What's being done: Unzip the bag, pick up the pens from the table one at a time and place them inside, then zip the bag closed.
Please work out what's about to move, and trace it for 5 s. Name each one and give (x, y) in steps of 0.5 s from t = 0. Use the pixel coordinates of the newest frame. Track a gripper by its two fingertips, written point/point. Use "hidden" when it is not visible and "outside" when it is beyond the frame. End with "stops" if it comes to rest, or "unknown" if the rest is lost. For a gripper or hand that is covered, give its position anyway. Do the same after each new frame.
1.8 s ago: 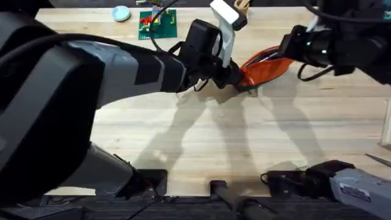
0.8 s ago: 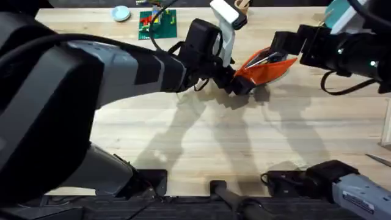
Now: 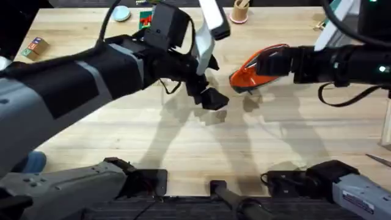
robot's left gripper: (220, 70)/(229, 96) (219, 69)/(226, 97) (220, 69)/(226, 97) (220, 69)/(226, 97) (220, 69)/(226, 97) (220, 69)/(226, 97) (220, 69)/(226, 97) (219, 66)/(225, 94) (224, 58)/(231, 86) (234, 60)/(246, 83) (238, 62)/(250, 83)
robot's right gripper: (260, 65)/(290, 65) (249, 83)/(276, 79) (240, 82)/(264, 78) (235, 78)/(258, 75) (239, 76)/(254, 74) (243, 74)/(249, 73) (246, 74)/(246, 74) (248, 69)/(248, 69) stops

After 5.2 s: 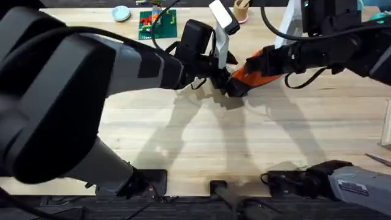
orange zippered pouch: (260, 68) (260, 68) (261, 68) (262, 68) (264, 69) (266, 71) stops
robot's left gripper: (238, 64)/(250, 84) (244, 72)/(244, 73) (244, 72)/(244, 72) (244, 72)/(244, 72) (245, 72)/(245, 72) (245, 73)/(245, 73) (245, 73)/(245, 73) (245, 73)/(245, 73) (245, 73)/(245, 73) (245, 73)/(245, 73) (238, 67)/(249, 83)
robot's right gripper: (247, 68)/(247, 68) (247, 68)/(247, 68) (250, 66)/(250, 66) (265, 59)/(265, 59) (279, 53)/(279, 53) (304, 53)/(304, 53) (311, 56)/(311, 56) (303, 63)/(303, 64) (302, 62)/(308, 65) (312, 39)/(336, 51) (310, 40)/(333, 52)

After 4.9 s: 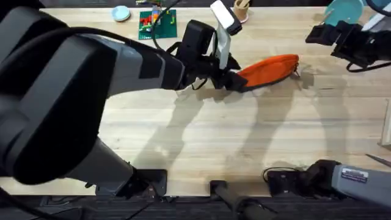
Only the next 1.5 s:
robot's left gripper: (242, 70)/(247, 77) (227, 66)/(243, 86) (206, 66)/(226, 88) (179, 74)/(205, 95)
robot's right gripper: (310, 40)/(333, 52) (310, 40)/(332, 52) (308, 46)/(332, 55) (302, 52)/(326, 58)

